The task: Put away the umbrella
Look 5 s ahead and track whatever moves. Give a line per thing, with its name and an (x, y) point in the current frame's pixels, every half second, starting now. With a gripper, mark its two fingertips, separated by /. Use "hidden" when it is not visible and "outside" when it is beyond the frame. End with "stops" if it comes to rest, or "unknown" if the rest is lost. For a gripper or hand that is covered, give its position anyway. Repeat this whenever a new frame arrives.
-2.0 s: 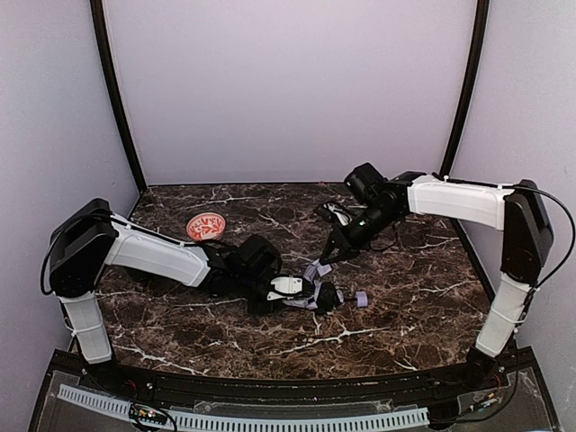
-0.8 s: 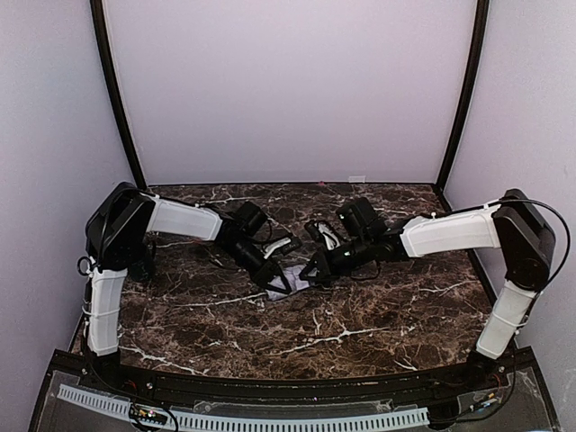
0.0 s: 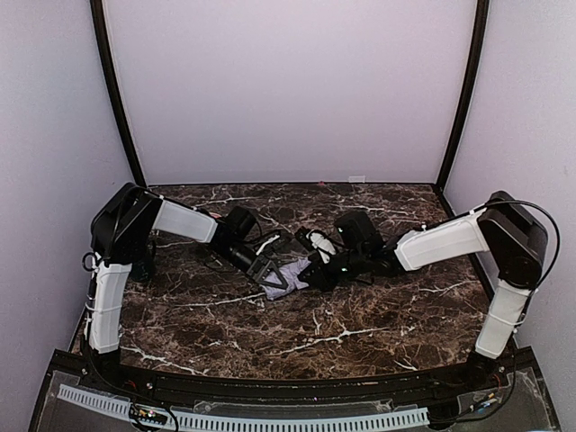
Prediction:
lavender folding umbrella: (303, 272) (302, 270) (300, 269) (296, 267) (295, 264) (284, 249) (288, 230) (294, 234) (301, 241) (308, 247) (309, 250)
robot's left gripper: (282, 287)/(284, 287) (282, 287)/(284, 287) (280, 286)/(282, 285) (278, 284)/(280, 283) (277, 283)/(280, 282) (270, 267)/(274, 269) (277, 250)/(281, 253) (282, 255)/(285, 260) (284, 259)/(286, 265) (288, 265)/(290, 272) (286, 267)/(289, 273)
robot's right gripper: (299, 279)/(299, 279) (295, 277)/(295, 277) (296, 274)/(296, 274) (305, 285)/(308, 281) (306, 287)/(313, 282) (292, 260)/(300, 259) (290, 252)/(299, 252) (294, 253)/(294, 253) (296, 255)/(299, 254) (340, 260)/(347, 257) (353, 258)/(362, 252)

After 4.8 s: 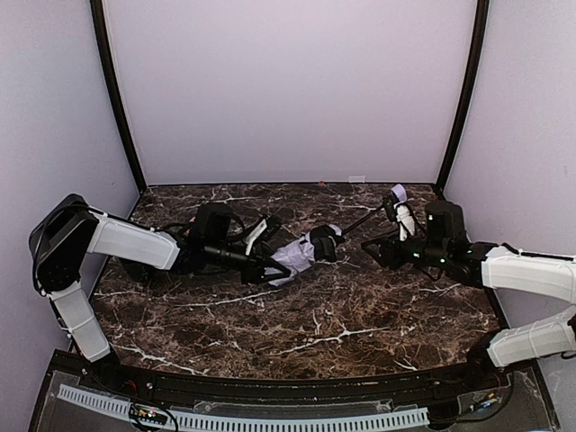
lavender folding umbrella: (310, 249) (309, 250) (309, 252) (307, 253) (299, 261) (294, 264) (305, 213) (291, 242) (290, 259) (290, 263) (292, 257)
robot's left gripper: (287, 266)/(289, 273) (285, 267)/(288, 273) (284, 269)/(287, 275) (283, 271)/(286, 278) (278, 277)/(282, 282) (279, 278)/(283, 282) (285, 233)/(289, 239) (265, 243)/(264, 255) (267, 246)/(261, 256) (271, 242)/(265, 252) (271, 236)/(262, 254)
robot's right gripper: (363, 245)/(373, 240) (357, 220)/(366, 213) (389, 181)/(406, 191) (375, 199)/(386, 205) (330, 231)/(338, 234) (315, 222)/(323, 226) (308, 248)/(311, 250) (315, 188)/(333, 184) (283, 263)/(294, 242) (272, 271)/(284, 252) (275, 267)/(281, 258)

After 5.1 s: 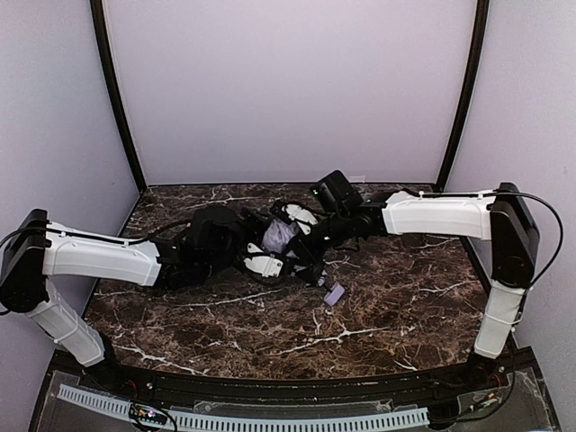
lavender folding umbrella: (293, 253) (339, 186) (374, 172) (373, 226) (399, 113) (393, 135) (344, 247) (304, 208) (284, 217) (271, 224) (270, 225)
robot's left gripper: (270, 215)/(260, 248) (224, 164)/(242, 201) (230, 178)/(249, 214) (235, 177)/(253, 213) (236, 179)/(254, 214) (239, 185)/(257, 220) (239, 184)/(258, 218) (235, 204)/(251, 228) (242, 172)/(241, 231) (259, 191)/(243, 243) (256, 207)/(248, 229)
robot's right gripper: (282, 257)/(290, 249) (328, 129)/(341, 123) (346, 201)/(359, 194) (364, 257)/(375, 251) (393, 41)/(409, 38) (346, 288)/(355, 280) (338, 254)/(350, 248) (303, 225)/(309, 219) (284, 229)/(283, 221) (276, 245)/(271, 234) (275, 247)/(271, 236)

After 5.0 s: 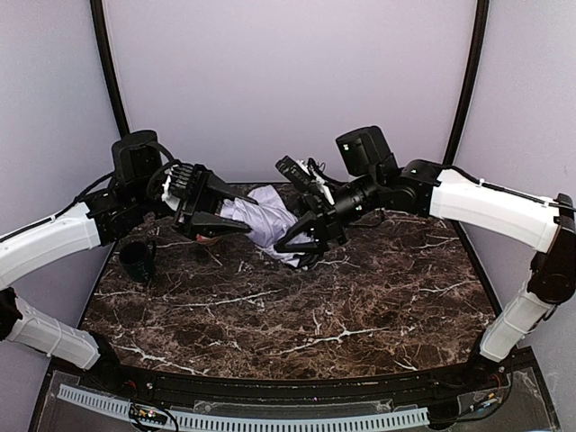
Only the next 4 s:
lavender folding umbrella: (270, 225) (277, 245) (285, 272) (288, 282) stops
robot's left gripper: (256, 207)/(249, 229) (271, 198)/(274, 206) (287, 261)/(293, 260) (297, 261)/(303, 259) (293, 259)/(307, 260) (272, 203)/(294, 214) (167, 179)/(196, 184) (119, 215)/(149, 215) (124, 229)/(154, 230)
robot's right gripper: (276, 248)/(270, 234) (330, 247)/(339, 224) (325, 250)/(337, 231) (322, 249)/(335, 232) (322, 249)/(335, 232) (352, 204)/(380, 197) (449, 195)/(480, 209) (463, 239)/(492, 252) (452, 232)/(480, 241)

